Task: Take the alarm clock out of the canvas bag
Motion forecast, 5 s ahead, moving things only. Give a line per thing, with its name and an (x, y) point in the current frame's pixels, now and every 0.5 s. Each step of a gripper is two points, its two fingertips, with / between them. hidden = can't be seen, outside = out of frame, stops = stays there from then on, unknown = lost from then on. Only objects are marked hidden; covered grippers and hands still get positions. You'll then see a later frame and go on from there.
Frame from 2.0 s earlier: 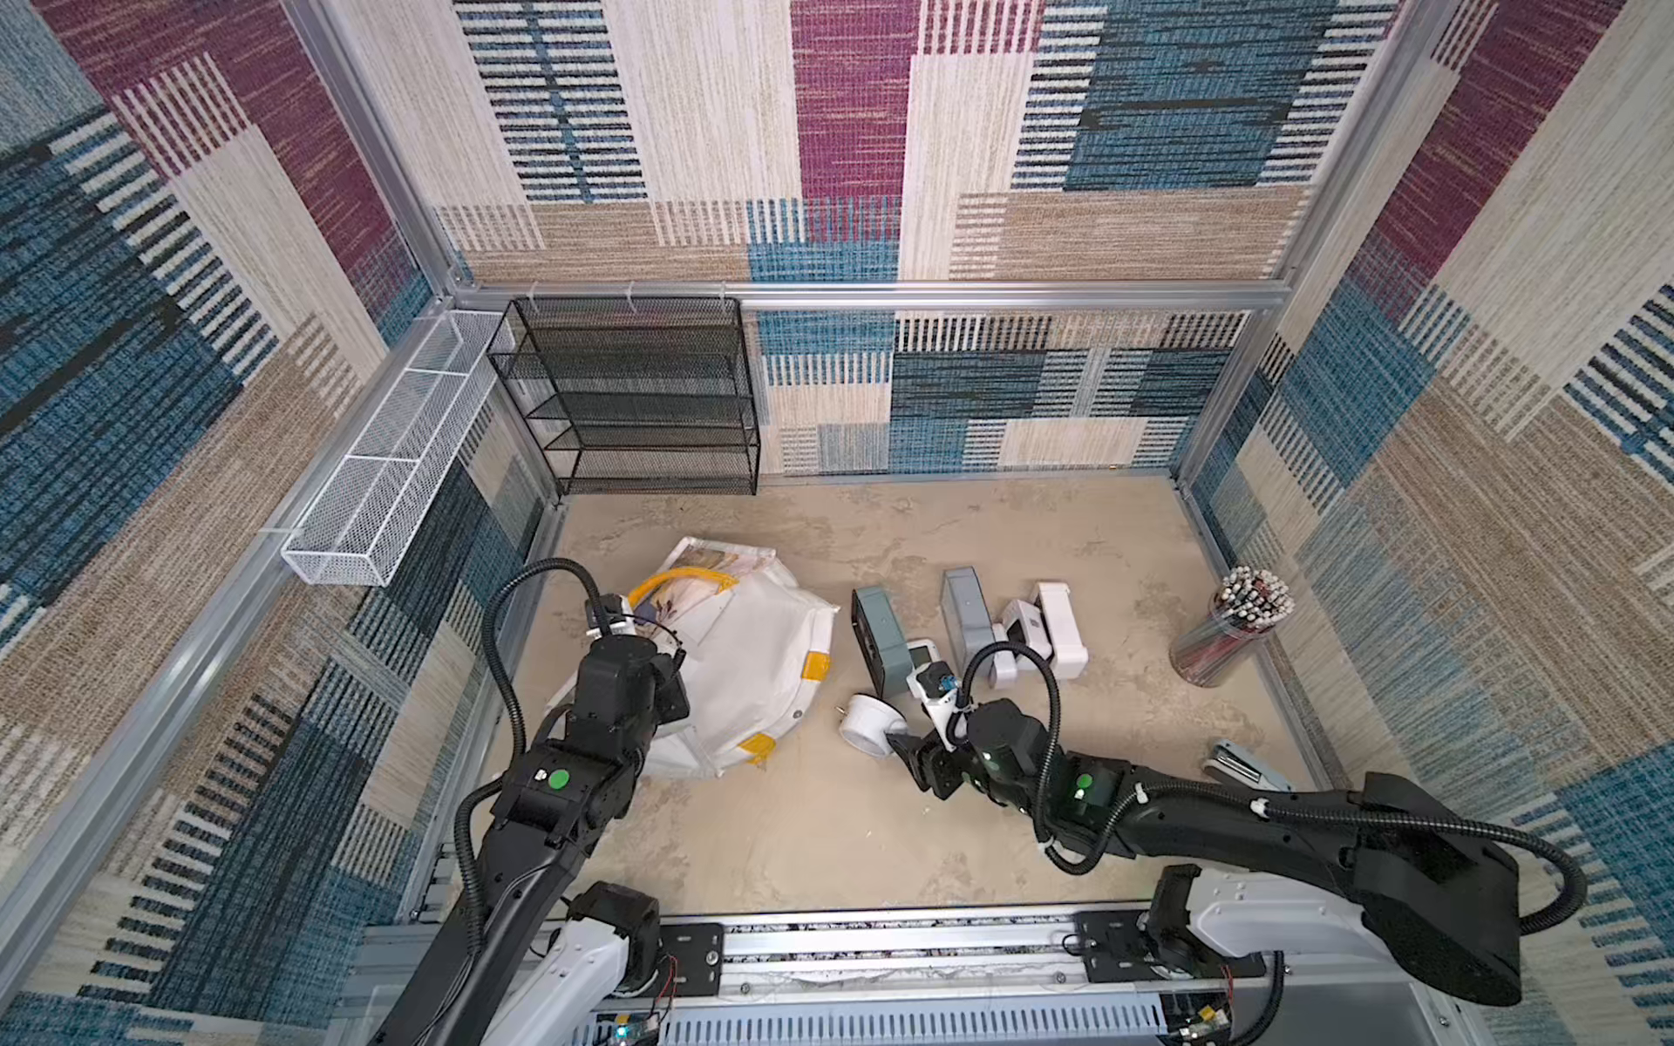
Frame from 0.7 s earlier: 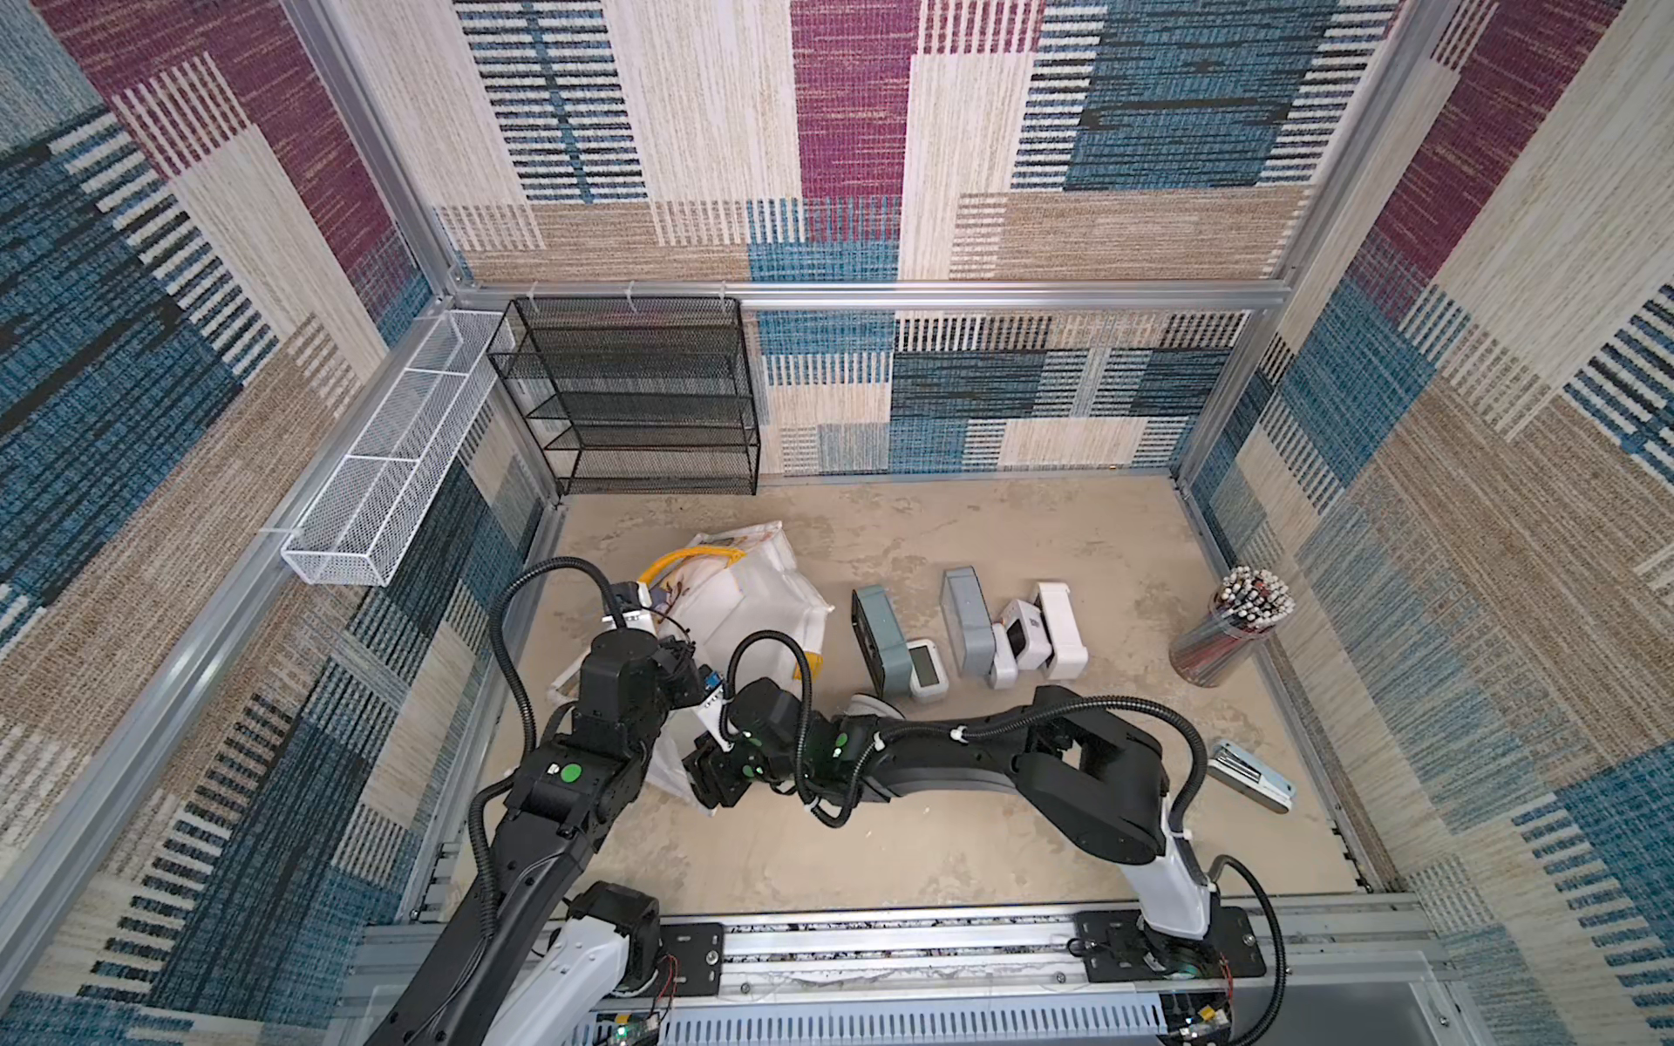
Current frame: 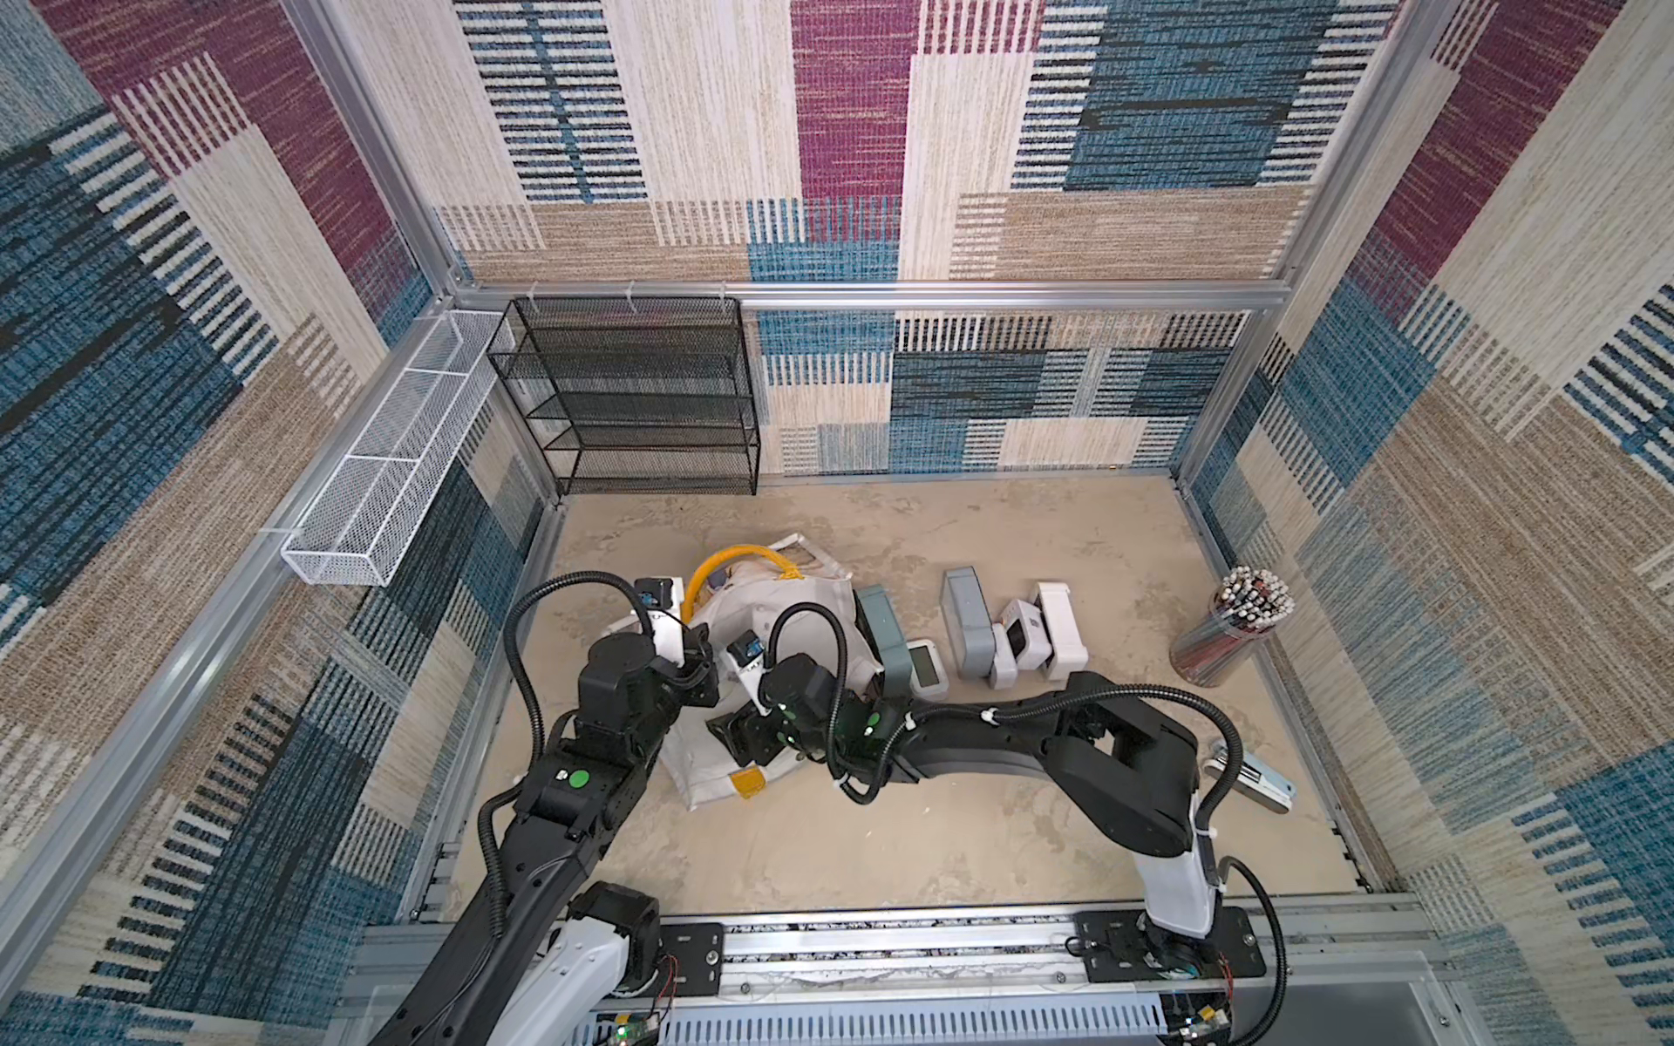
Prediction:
robot's right gripper: (708, 727)/(748, 692) (738, 682)/(786, 654) (715, 664)/(765, 643) (720, 672)/(770, 652) (721, 669)/(770, 648) (708, 657)/(756, 636) (713, 653)/(750, 635) (728, 653)/(751, 641) (734, 655)/(757, 642) (748, 664)/(771, 651) (752, 668)/(774, 653)

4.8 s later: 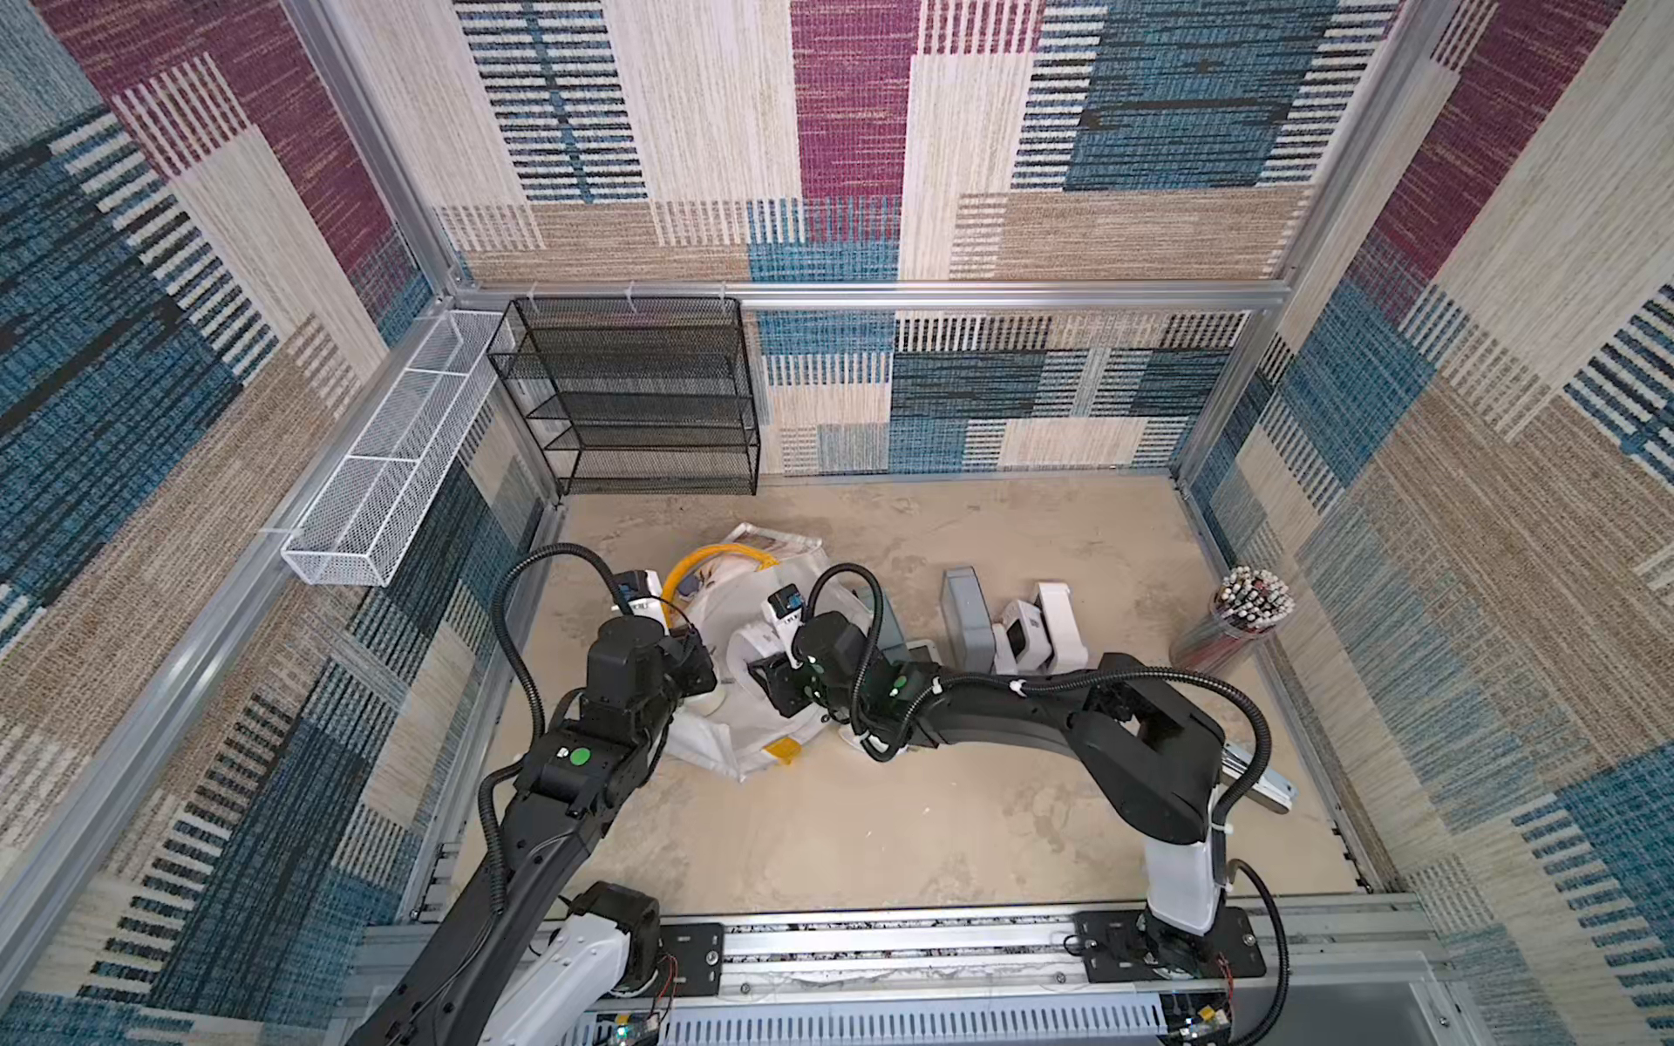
white square alarm clock: (753, 651) (761, 656) (782, 662) (813, 672) (856, 682) (900, 691) (942, 699) (958, 711) (962, 717) (966, 724) (971, 732)
robot's right gripper: (750, 668)/(773, 654) (754, 671)/(776, 656) (773, 673)/(795, 658) (806, 684)/(827, 667) (849, 692)/(871, 674) (891, 702)/(914, 687) (935, 706)/(959, 697) (948, 718)/(973, 712) (952, 719)/(976, 716) (956, 725)/(986, 723) (953, 716)/(1001, 715)

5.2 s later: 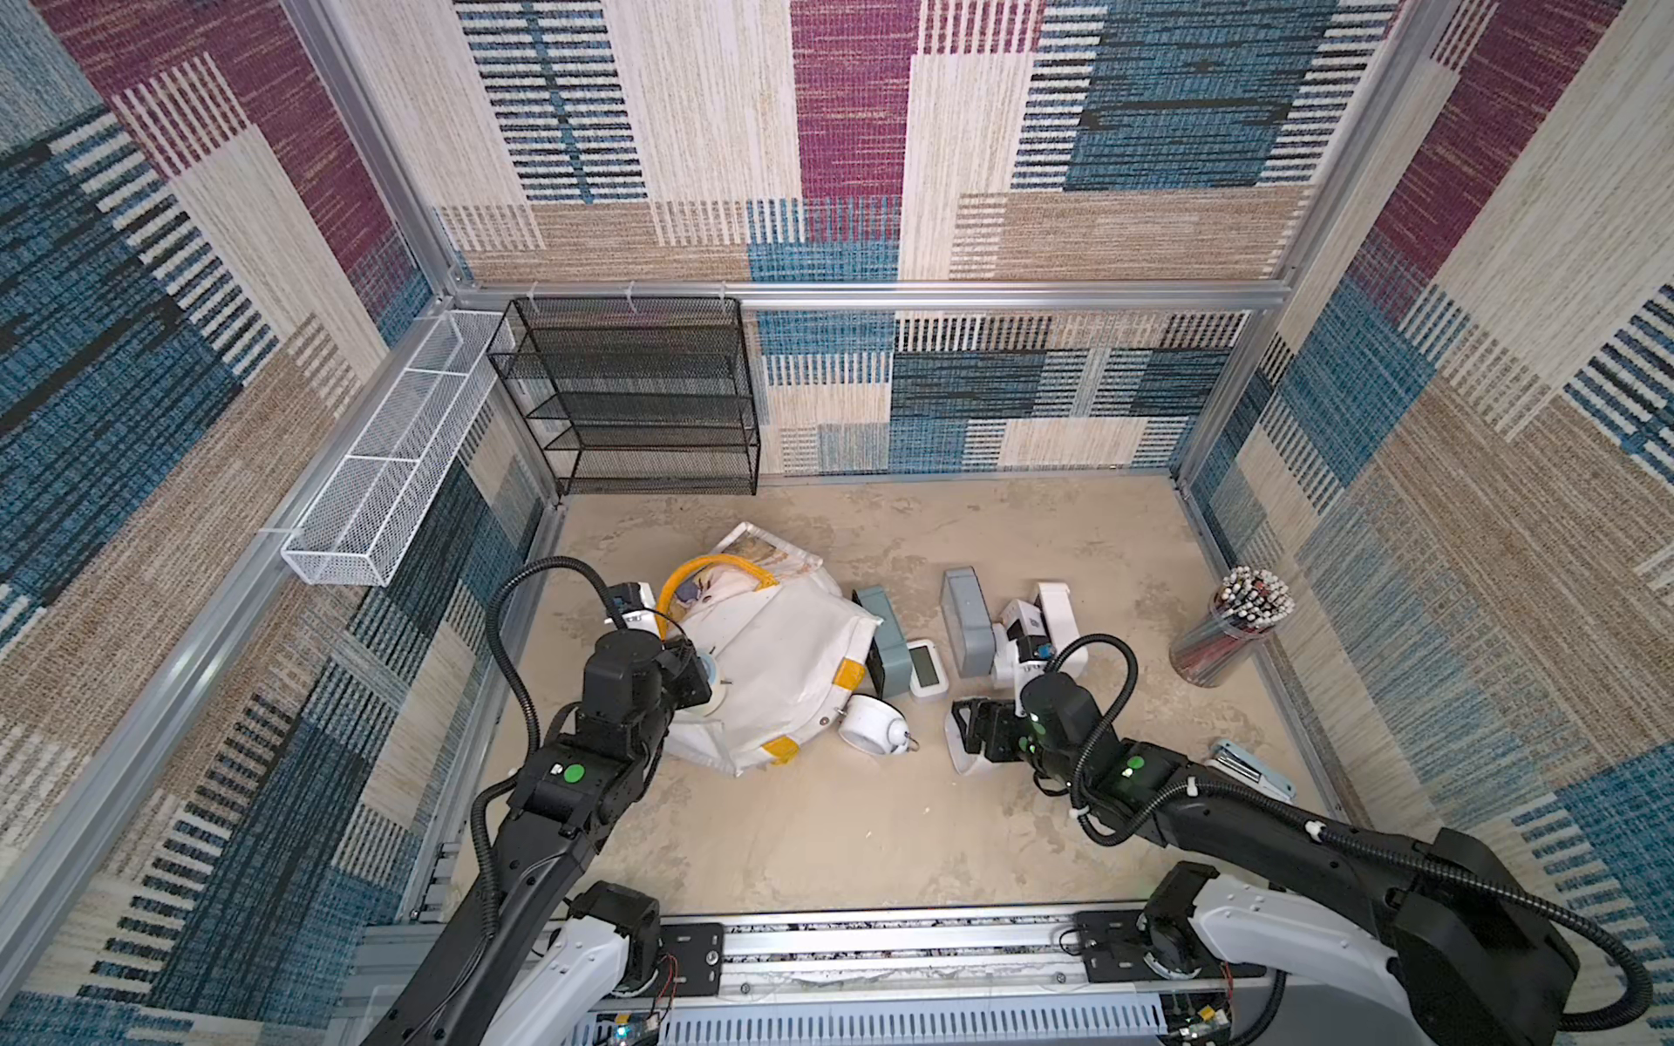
robot's right gripper: (955, 708)/(1005, 708) (963, 699)/(1018, 701) (964, 691)/(1015, 693) (947, 668)/(991, 666) (872, 674)/(915, 663) (800, 670)/(843, 653) (754, 671)/(796, 652) (732, 695)/(770, 678) (718, 737)/(755, 717) (690, 754)/(730, 731) (695, 727)/(742, 704)

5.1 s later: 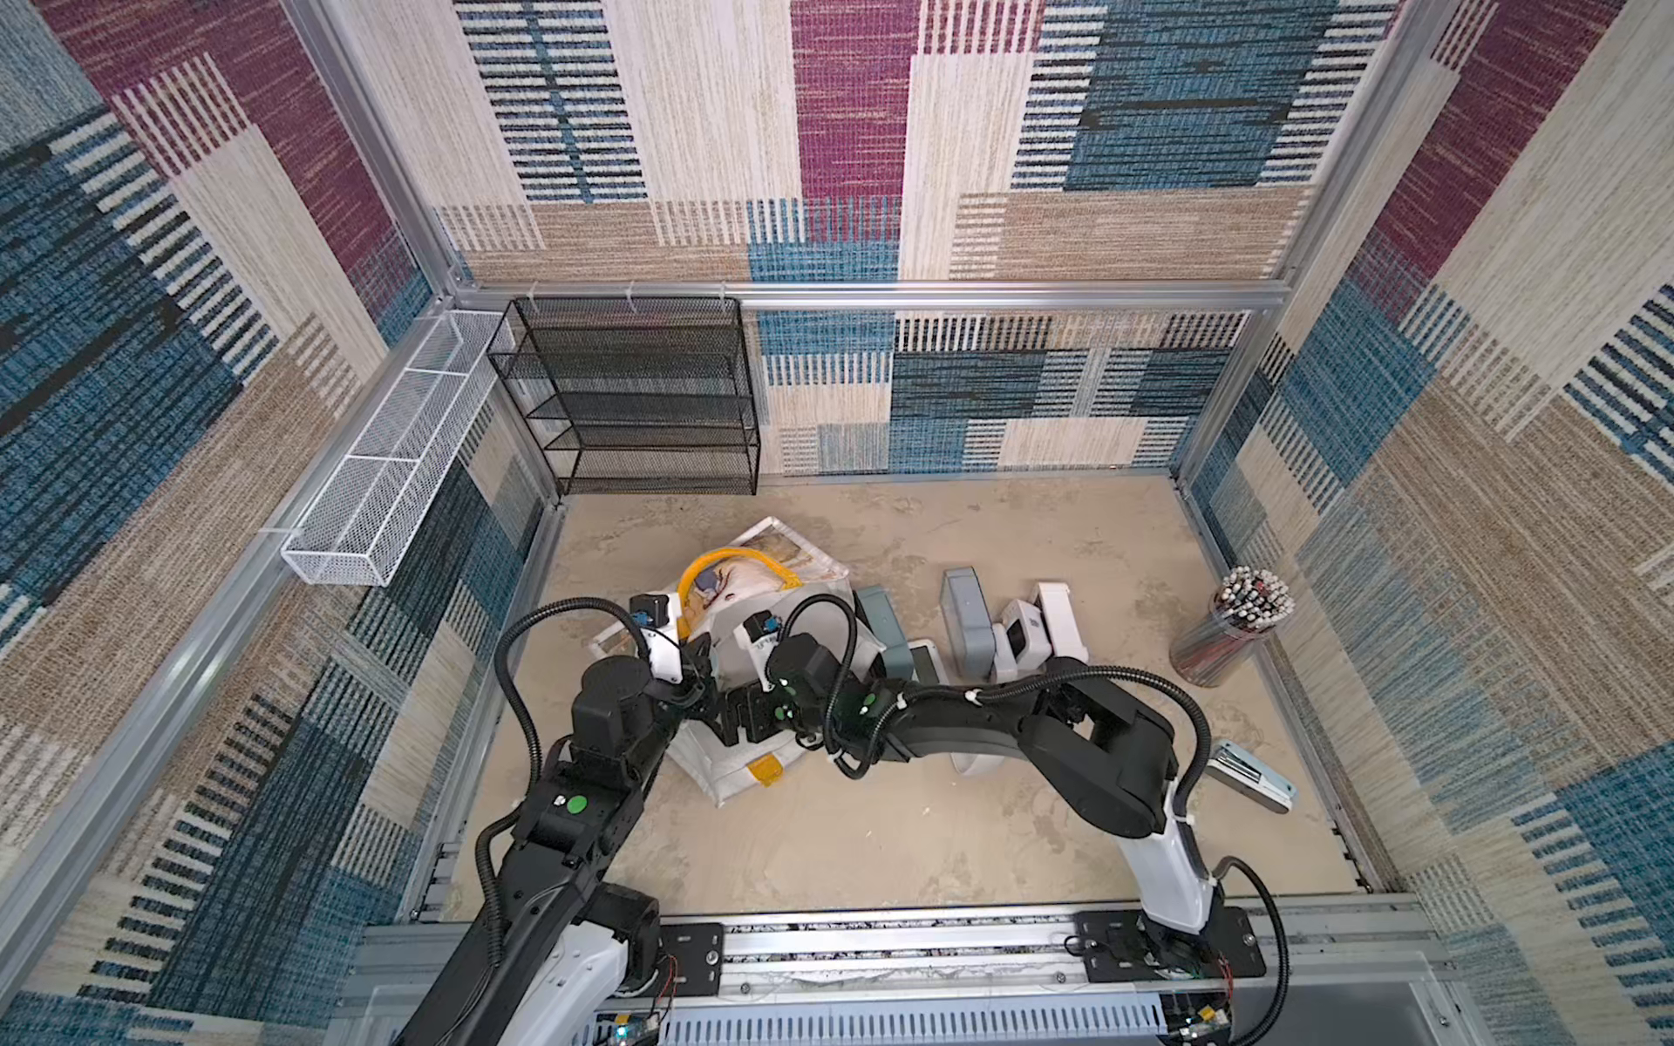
robot's right gripper: (698, 712)/(747, 692) (691, 691)/(737, 683) (696, 696)/(735, 700) (698, 686)/(730, 702) (700, 675)/(722, 699) (701, 672)/(717, 695) (692, 664)/(710, 684) (678, 662)/(697, 676) (679, 664)/(696, 669) (673, 664)/(697, 669) (683, 667)/(718, 676)

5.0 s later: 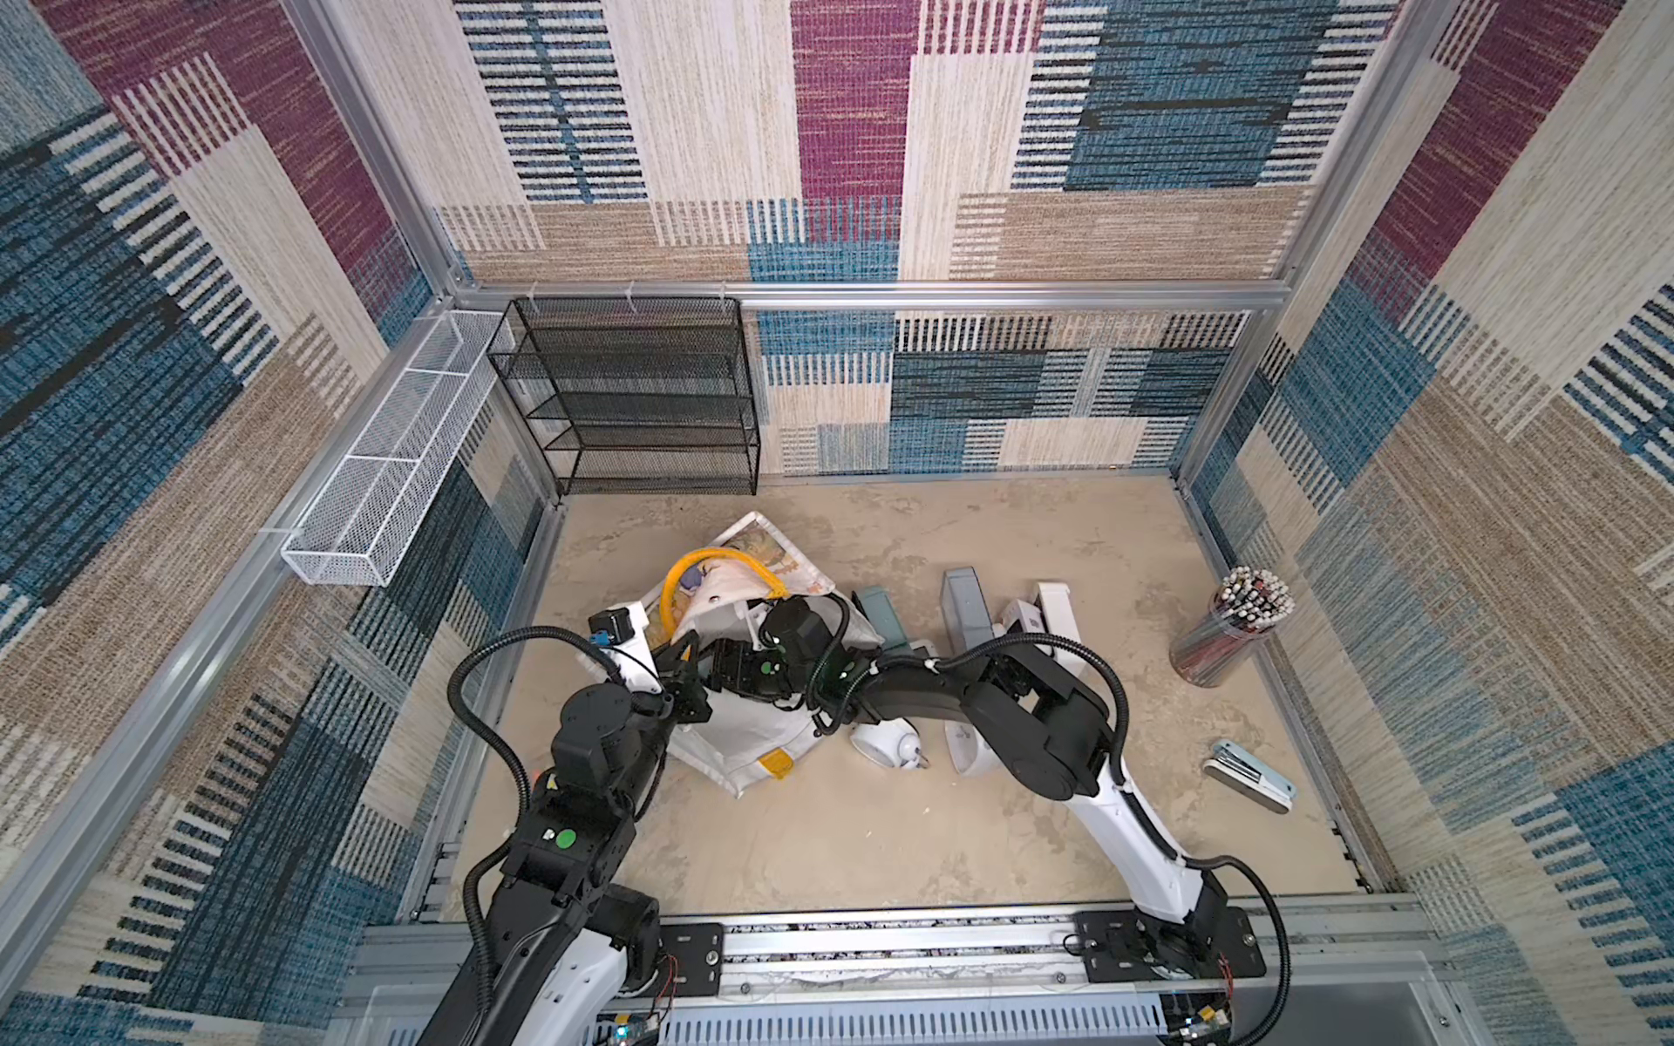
light blue twin-bell alarm clock: hidden hidden hidden hidden hidden (698, 667) (716, 676) (763, 686) (877, 667) (985, 674) (1024, 698)
robot's left gripper: (691, 634)/(695, 634) (696, 634)/(700, 634) (700, 636)/(704, 636) (700, 634)/(703, 634) (698, 633)/(702, 633) (681, 632)/(685, 632) (660, 632)/(665, 631) stops
robot's right gripper: (683, 667)/(718, 676) (681, 670)/(714, 682) (685, 668)/(705, 683) (678, 671)/(699, 684) (682, 680)/(698, 689) (688, 664)/(708, 671) (712, 670)/(733, 671) (763, 688)/(782, 683) (868, 667)/(884, 662) (1003, 665)/(1018, 668) (1028, 700)/(1040, 715)

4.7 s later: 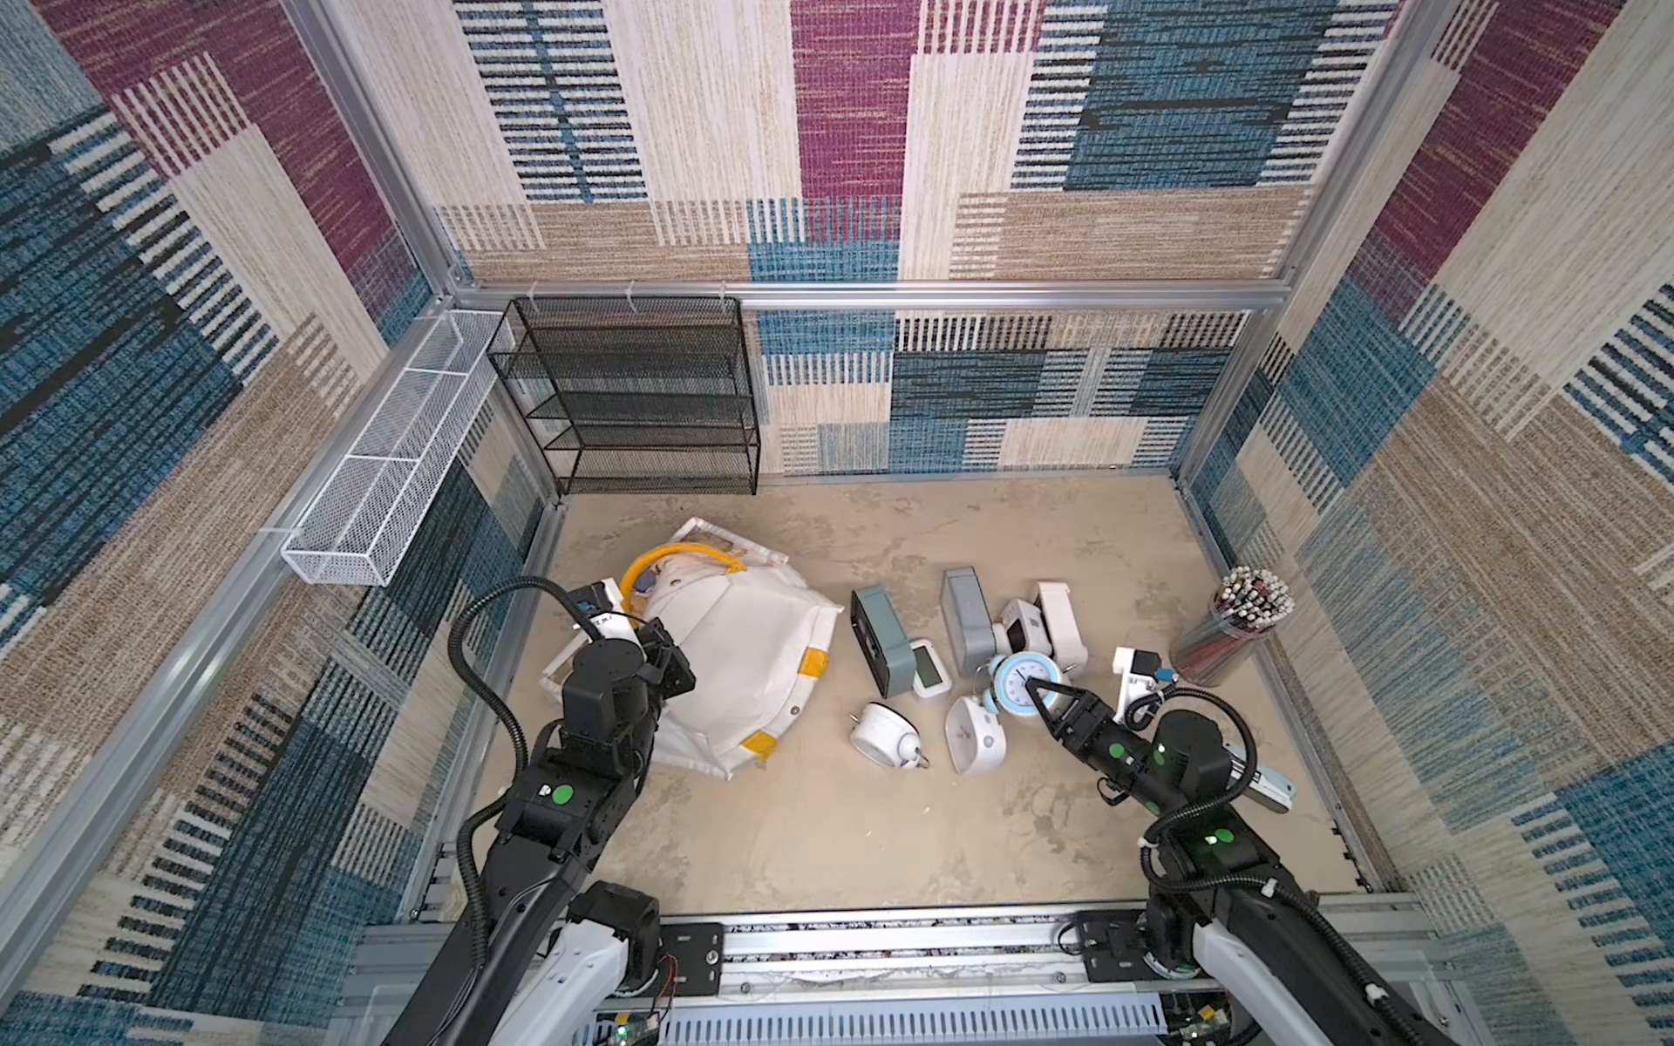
white canvas bag with yellow handles: (722, 651) (719, 654) (719, 654) (719, 651) (725, 642) (731, 632) (735, 624) (737, 619) (740, 612) (745, 571) (765, 565)
white square alarm clock: (976, 735) (970, 774) stops
light blue twin-bell alarm clock: (1023, 685) (1025, 706) (1031, 727) (1033, 706) (1031, 712) (1029, 717) stops
robot's left gripper: (653, 624)/(657, 623) (651, 629)/(655, 627) (651, 629)/(655, 628) (649, 626)/(654, 624) (646, 608)/(650, 606) (645, 594)/(649, 592) (648, 588)/(652, 585) (650, 585)/(654, 583) (654, 574)/(658, 571) (660, 552)/(664, 549) (684, 554)/(687, 552)
robot's right gripper: (1026, 685)/(1039, 697) (1030, 703)/(1042, 720) (1028, 711)/(1050, 744) (1038, 663)/(1067, 694) (1027, 630)/(1055, 652) (943, 627)/(972, 637) (872, 616)/(901, 619) (826, 602)/(850, 602) (819, 576)/(822, 576) (816, 521)/(817, 521) (842, 483)/(843, 483)

